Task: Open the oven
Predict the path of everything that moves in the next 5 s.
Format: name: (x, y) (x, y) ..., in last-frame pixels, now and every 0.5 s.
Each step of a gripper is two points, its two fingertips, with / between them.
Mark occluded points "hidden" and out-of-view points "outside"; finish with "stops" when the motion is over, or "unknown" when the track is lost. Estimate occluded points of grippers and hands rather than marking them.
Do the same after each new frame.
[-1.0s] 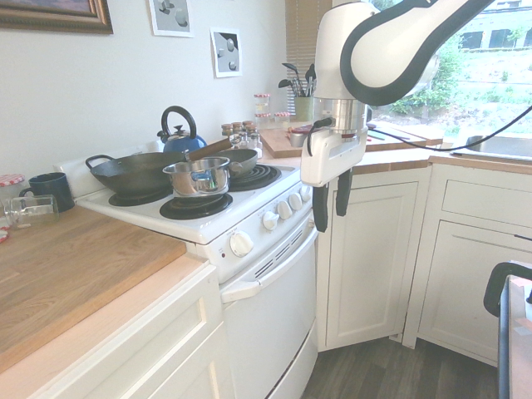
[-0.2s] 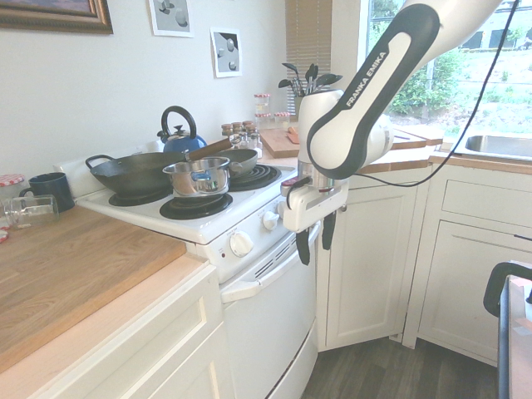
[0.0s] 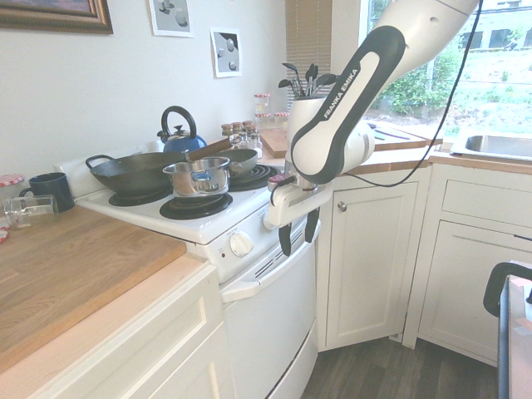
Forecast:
robot gripper: (288, 256)/(308, 243) (283, 248)/(301, 236) (279, 250)/(297, 238) (276, 263)/(293, 251) (276, 270)/(293, 256) (285, 264)/(300, 249) (300, 258)/(314, 243) (316, 253)/(328, 238) (279, 259)/(294, 245) (281, 266)/(296, 252) (308, 268)/(321, 253)

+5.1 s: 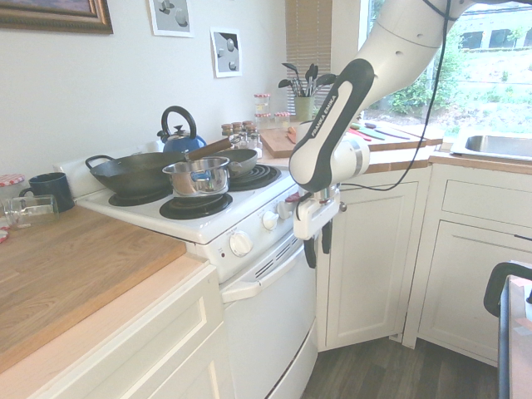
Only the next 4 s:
white oven door: (271, 308) (271, 308) (271, 308) (271, 308) (271, 308) (272, 308) (273, 309) (291, 317) (312, 325)
robot gripper: (313, 268)/(326, 254) (323, 259)/(335, 245) (317, 231)/(329, 219) (272, 228)/(286, 216) (276, 250)/(295, 239) (287, 252)/(303, 239) (298, 254)/(310, 240) (335, 272)/(344, 258) (359, 283)/(367, 268)

